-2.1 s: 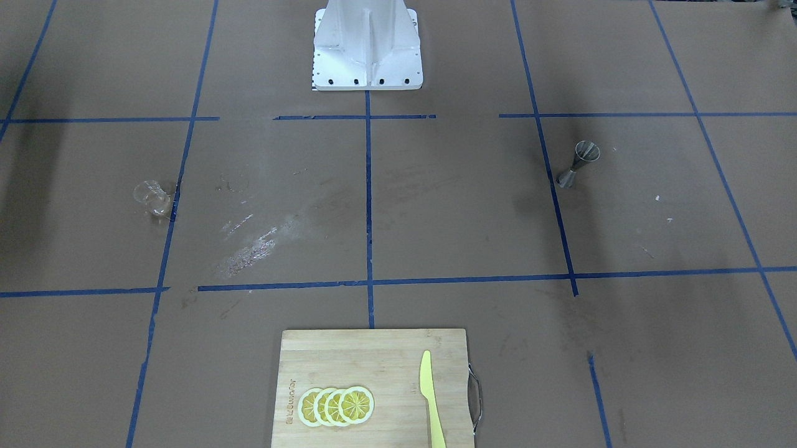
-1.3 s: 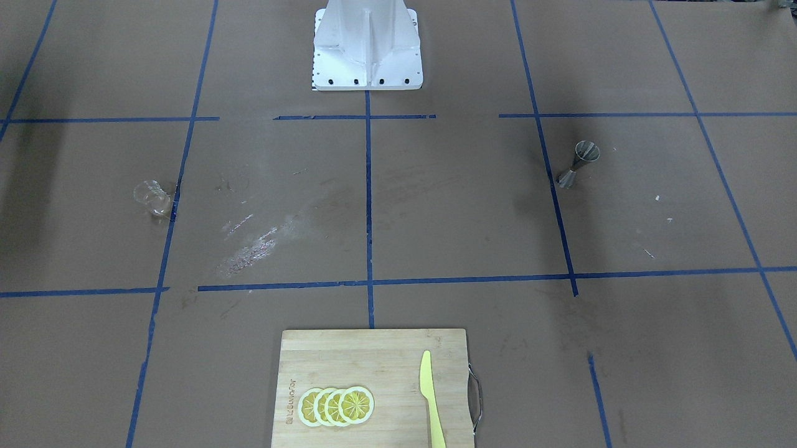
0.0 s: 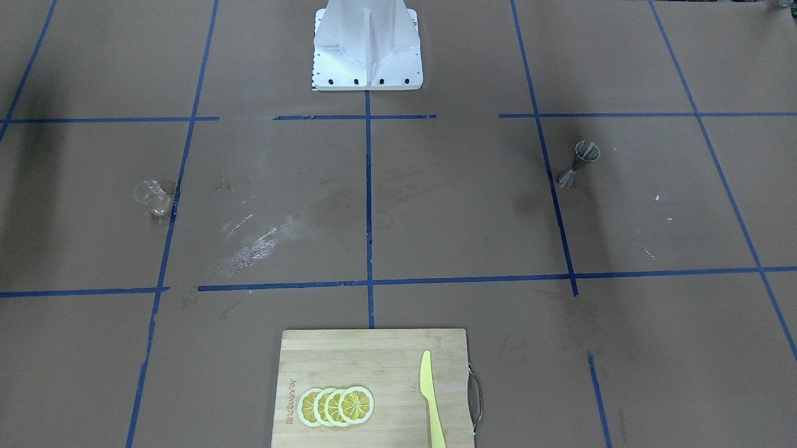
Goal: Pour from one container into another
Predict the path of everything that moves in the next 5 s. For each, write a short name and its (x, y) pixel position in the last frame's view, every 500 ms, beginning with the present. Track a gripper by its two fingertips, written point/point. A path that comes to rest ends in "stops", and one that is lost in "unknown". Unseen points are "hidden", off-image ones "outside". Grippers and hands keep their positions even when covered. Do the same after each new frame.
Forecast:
robot's left gripper: outside outside (762, 206)/(706, 183) (697, 188)/(647, 168) (657, 179)/(610, 166) (624, 166)/(579, 156) (610, 165)/(568, 156) (601, 170)/(560, 162) (603, 173)/(562, 166) (594, 176)/(556, 170) (588, 179)/(559, 175)

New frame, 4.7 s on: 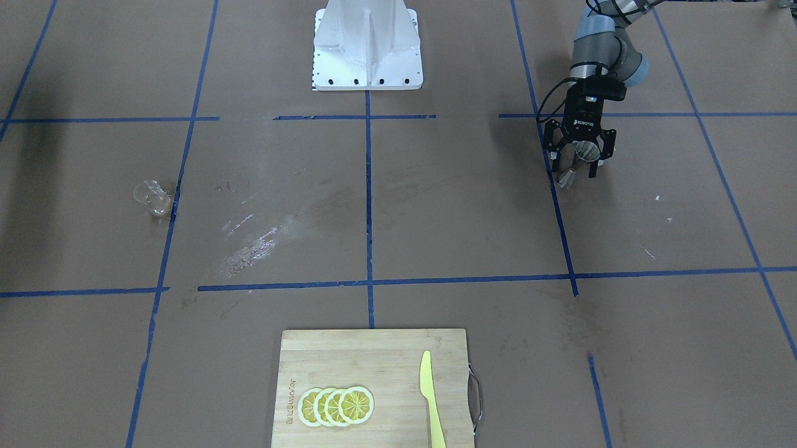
steel jigger: (578, 164) (578, 164) (578, 164) (578, 164) (578, 164) (580, 162) (566, 153) (540, 139) (506, 125) (460, 123) (411, 143)
robot's left gripper: (592, 177)/(556, 172) (586, 180)/(561, 176) (585, 180)/(562, 176) (584, 178)/(561, 174) (584, 178)/(563, 174) (581, 176)/(572, 175) (581, 173)/(572, 171) (560, 158)/(551, 155) (500, 141)/(492, 134) (452, 138)/(448, 130) (396, 170)/(393, 161)

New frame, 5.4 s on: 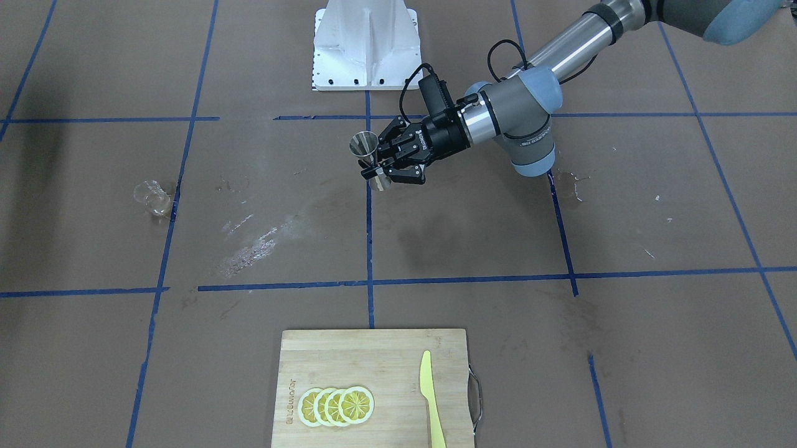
steel jigger: (371, 159) (362, 161) (355, 162) (356, 165) stops
robot's right gripper: outside outside (18, 165)/outside (87, 178)/(32, 187) (143, 183)/(92, 187) (160, 183)/(110, 184) (166, 183)/(117, 183) (170, 190)/(122, 189) (175, 200)/(128, 198) (172, 203)/(127, 200) (173, 205)/(134, 203)

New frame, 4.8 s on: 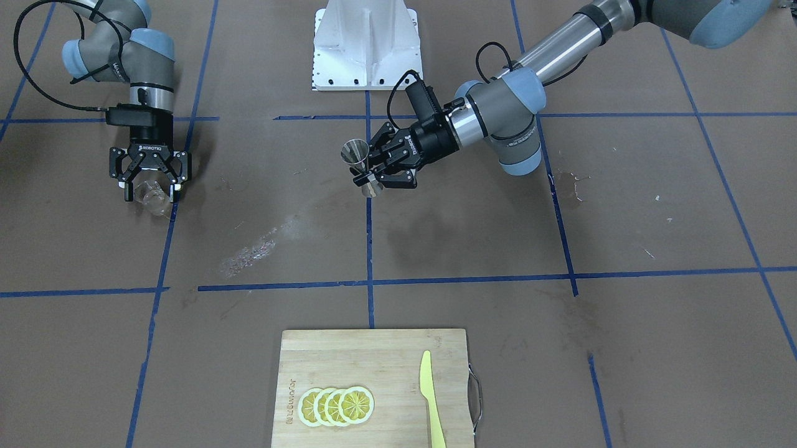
clear glass measuring cup: (154, 199) (154, 198) (154, 197) (158, 192) (165, 183) (171, 173) (201, 163) (247, 152) (285, 143) (304, 140) (313, 140)
robot's right gripper: (173, 204)/(132, 202) (167, 207)/(141, 206) (166, 207)/(141, 206) (168, 206)/(143, 206) (168, 209)/(140, 210) (177, 196)/(146, 199) (229, 183)/(198, 186) (280, 175)/(250, 178) (303, 164)/(274, 166) (319, 161)/(292, 161) (325, 160)/(300, 159)

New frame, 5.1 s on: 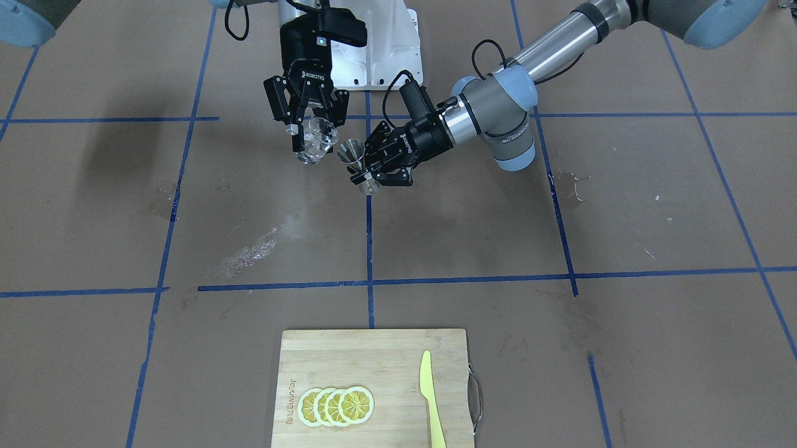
robot's right gripper: (326, 159)/(301, 158) (330, 157)/(307, 154) (327, 155)/(307, 151) (327, 151)/(311, 145) (326, 151)/(312, 144) (323, 151)/(312, 144) (322, 150)/(314, 143) (322, 151)/(315, 143) (323, 151)/(316, 143) (330, 147)/(319, 139) (336, 142)/(317, 137)

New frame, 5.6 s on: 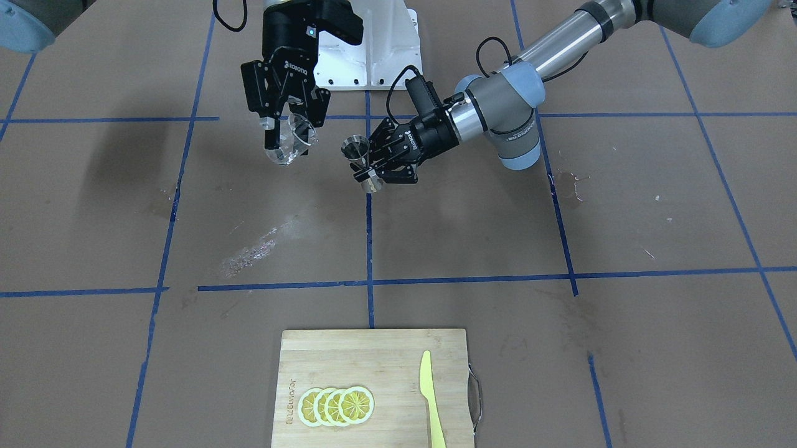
steel jigger: (362, 162) (423, 154) (483, 146) (544, 138) (583, 147) (612, 159) (609, 170) (605, 176) (597, 175) (590, 174) (585, 173)
clear glass measuring cup: (290, 139) (285, 145) (279, 150) (273, 155) stops
robot's left gripper: (357, 177)/(354, 168) (378, 181)/(374, 172) (448, 185)/(443, 176) (529, 157)/(522, 149) (590, 164)/(581, 155) (602, 176)/(593, 170) (606, 189)/(596, 185) (605, 196)/(596, 193) (600, 191)/(590, 189) (587, 188)/(578, 186) (581, 188)/(572, 185)
robot's right gripper: (300, 163)/(274, 158) (287, 181)/(257, 177) stops

